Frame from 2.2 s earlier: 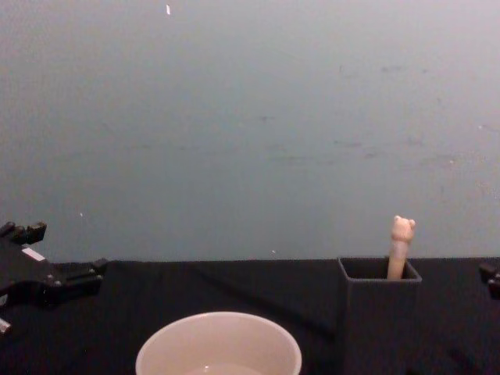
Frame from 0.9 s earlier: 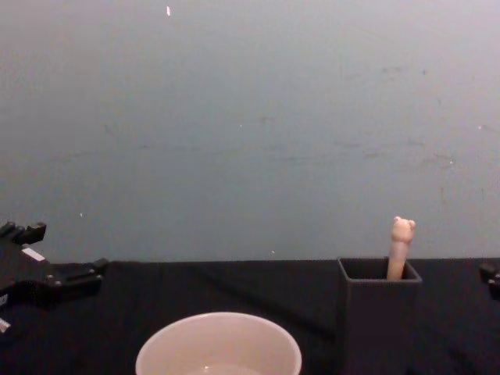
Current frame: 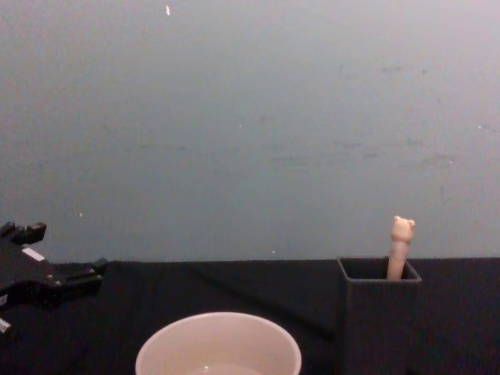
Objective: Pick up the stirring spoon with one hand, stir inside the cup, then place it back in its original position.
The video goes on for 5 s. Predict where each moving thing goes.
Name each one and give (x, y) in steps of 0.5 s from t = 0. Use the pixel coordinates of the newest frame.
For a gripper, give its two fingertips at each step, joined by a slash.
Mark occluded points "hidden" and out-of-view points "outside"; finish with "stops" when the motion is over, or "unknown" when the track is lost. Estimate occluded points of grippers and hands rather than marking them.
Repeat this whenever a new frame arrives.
metal spoon with bear-topped handle: (393, 294) (393, 294) (393, 294) (393, 294) (393, 294) (393, 294) (393, 294) (397, 293) (399, 293) (401, 263) (403, 212)
robot's right gripper: outside (470, 287)/outside (414, 270)/(456, 238) (393, 244)/(438, 222) (385, 248)/(429, 227) (384, 248)/(429, 227) (388, 246)/(423, 229) (400, 240)/(414, 233) (403, 239)/(413, 234) (401, 234)/(411, 229) (411, 187)/(420, 184)

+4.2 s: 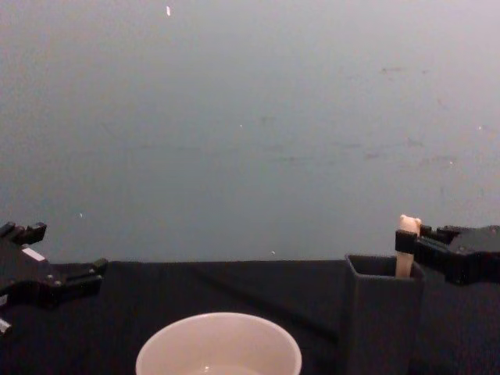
metal spoon with bear-topped handle: (399, 293) (402, 242) (404, 192) (389, 145) (335, 170) (279, 257) (241, 309) (198, 332) (221, 305) (265, 311) (225, 339)
robot's right gripper: (403, 239)/(413, 234) (401, 224)/(411, 221) (421, 149)/(430, 148) (425, 63)/(434, 66) (352, 94)/(361, 95) (285, 187)/(295, 181) (242, 247)/(252, 237) (193, 273)/(205, 261) (212, 241)/(224, 233) (259, 248)/(270, 239) (234, 286)/(245, 274)

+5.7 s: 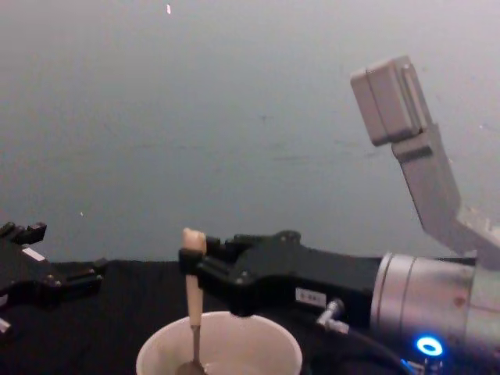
metal spoon with bear-topped handle: (195, 317) (245, 297) (261, 327) (252, 329) (239, 312) (235, 302) (265, 325) (234, 328) (216, 325) (253, 306) (277, 292)
robot's right gripper: (187, 259)/(200, 250) (238, 237)/(250, 229) (279, 266)/(289, 257) (237, 295)/(247, 284) (190, 267)/(203, 259) (236, 236)/(248, 230) (264, 259)/(275, 252) (224, 276)/(236, 268) (210, 265)/(223, 258) (257, 242)/(269, 237) (282, 232)/(293, 227)

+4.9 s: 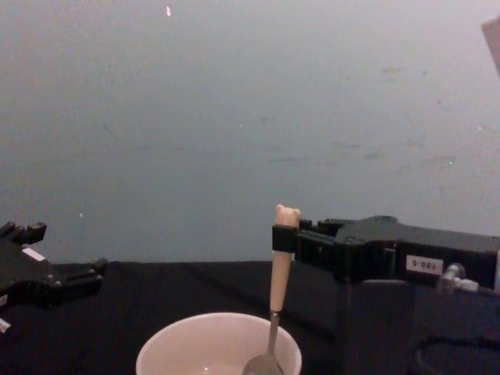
metal spoon with bear-topped handle: (276, 303) (283, 246) (320, 186) (379, 165) (414, 184) (405, 219) (392, 255) (384, 281) (386, 289) (388, 290) (390, 290)
robot's right gripper: (280, 236)/(291, 230) (288, 195)/(300, 192) (336, 105)/(347, 109) (412, 94)/(421, 98) (444, 118)/(453, 121) (421, 154)/(430, 155) (399, 199)/(409, 198) (392, 224)/(402, 223) (395, 233)/(404, 231) stops

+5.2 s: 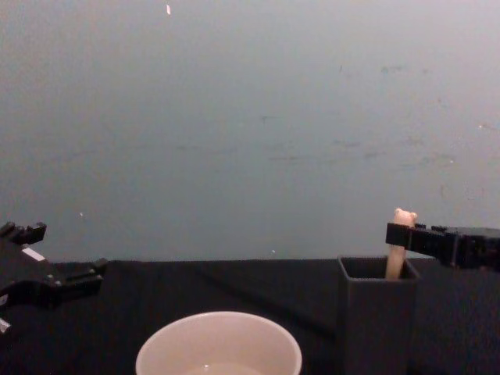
robot's right gripper: (394, 233)/(407, 232) (382, 234)/(415, 230) (377, 228)/(421, 223) (427, 138)/(484, 138) (452, 245)/outside (449, 268)/outside stops

